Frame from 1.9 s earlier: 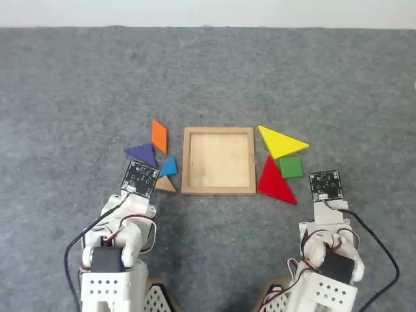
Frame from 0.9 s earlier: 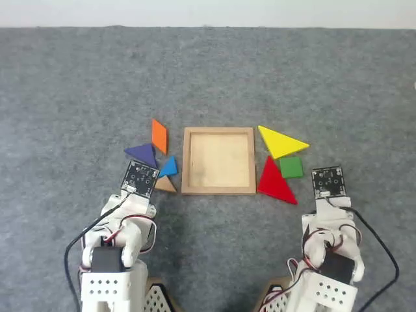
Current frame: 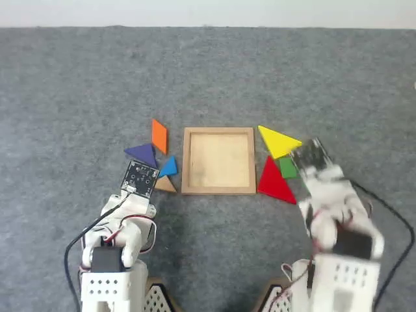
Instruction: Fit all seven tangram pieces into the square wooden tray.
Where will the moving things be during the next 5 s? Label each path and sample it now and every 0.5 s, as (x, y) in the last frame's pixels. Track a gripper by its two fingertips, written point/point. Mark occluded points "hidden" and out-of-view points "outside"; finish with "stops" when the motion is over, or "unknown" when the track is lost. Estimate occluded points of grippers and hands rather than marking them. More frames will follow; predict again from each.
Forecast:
square wooden tray: (218, 161) (218, 161) (218, 161) (215, 156) (212, 154) stops
large red triangle: (275, 183) hidden hidden hidden hidden (276, 179) (280, 178) (287, 173) (302, 174) (303, 174) (305, 176)
right gripper: (308, 187)/(316, 184) (269, 181)/(283, 172) (260, 182)/(283, 171) (256, 179)/(286, 170) (254, 176)/(286, 169) (255, 174)/(287, 169) (265, 174)/(289, 170) (274, 160)/(283, 158) (231, 142)/(239, 139) (268, 145)/(276, 142) (294, 165)/(308, 163)

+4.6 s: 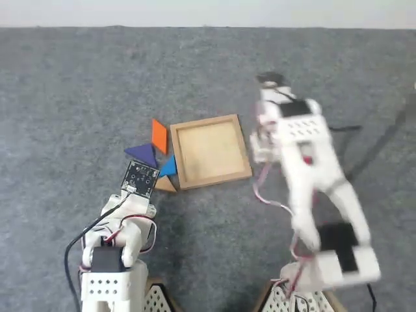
right gripper: (277, 146)/(285, 143) (298, 170)/(313, 168) (292, 167)/(315, 166) (289, 173)/(316, 172) (291, 171)/(318, 172) (293, 170)/(318, 173) (294, 170)/(316, 173) (296, 170)/(316, 172) (299, 164)/(319, 167) (287, 152)/(306, 154) (242, 139)/(261, 136)

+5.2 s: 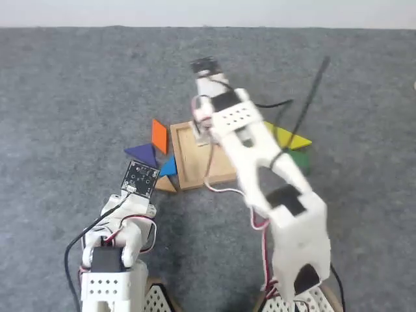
square wooden tray: (210, 152) (210, 152) (210, 152) (210, 152) (211, 152) (213, 152) (215, 153) (219, 159) (222, 169) (228, 170) (228, 169)
large red triangle: hidden (219, 133) hidden hidden (213, 137) (213, 137) (213, 137) (218, 143) (223, 153) (228, 153) (226, 150)
right gripper: (219, 133)/(237, 129) (205, 137)/(219, 125) (205, 142)/(206, 124) (210, 143)/(209, 124) (219, 145)/(218, 126) (230, 143)/(232, 129) (240, 141)/(245, 133) (246, 148)/(251, 142) (253, 159)/(258, 152) (239, 157)/(244, 151) (237, 154)/(243, 148)

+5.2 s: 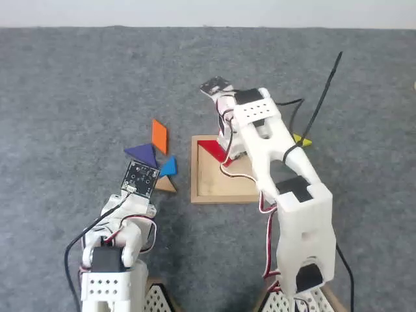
large yellow triangle: (283, 139) (283, 139) (283, 139) (283, 139) (285, 137) (287, 135) (284, 132) (256, 135) (222, 159) (218, 163) (215, 167)
right gripper: (237, 153)/(242, 148) (273, 122)/(280, 118) (281, 136)/(292, 123) (281, 150)/(293, 129) (282, 146)/(293, 128) (282, 143)/(293, 126) (276, 139)/(287, 124) (246, 139)/(258, 127) (215, 166)/(222, 151) (217, 166)/(217, 152) (220, 167)/(212, 154)

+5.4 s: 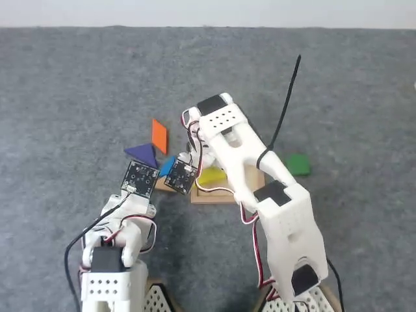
large yellow triangle: (213, 170) (211, 167) (209, 165) (207, 162) (207, 162) (207, 162) (209, 162) (211, 164) (212, 166) stops
right gripper: (222, 167)/(208, 156) (221, 158)/(215, 147) (220, 148)/(223, 138) (220, 138)/(230, 129) (210, 145)/(223, 141) (202, 154)/(216, 152) (196, 155)/(206, 152) (193, 160)/(201, 158) (198, 152)/(207, 150) (207, 130)/(216, 127) (224, 128)/(232, 125)

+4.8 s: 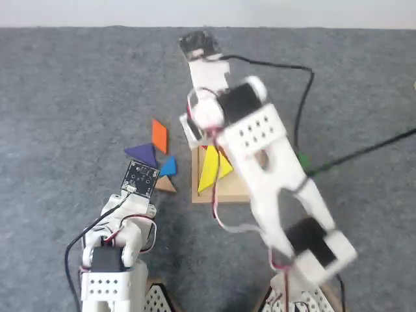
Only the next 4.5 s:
left gripper: (135, 199)/(141, 201) (135, 199)/(141, 201) (135, 199)/(141, 201) (135, 199)/(141, 201) (135, 199)/(141, 201) (135, 199)/(141, 201) (136, 199)/(142, 201) (108, 175)/(117, 177) (111, 138)/(121, 141) (138, 131)/(153, 137)
right gripper: (213, 117)/(222, 114) (240, 144)/(248, 141) (226, 156)/(233, 152) (227, 150)/(235, 146) (284, 157)/(292, 155) (289, 172)/(297, 170) (303, 184)/(311, 182) (313, 195)/(321, 194) (315, 200)/(322, 199) (315, 200)/(322, 200)

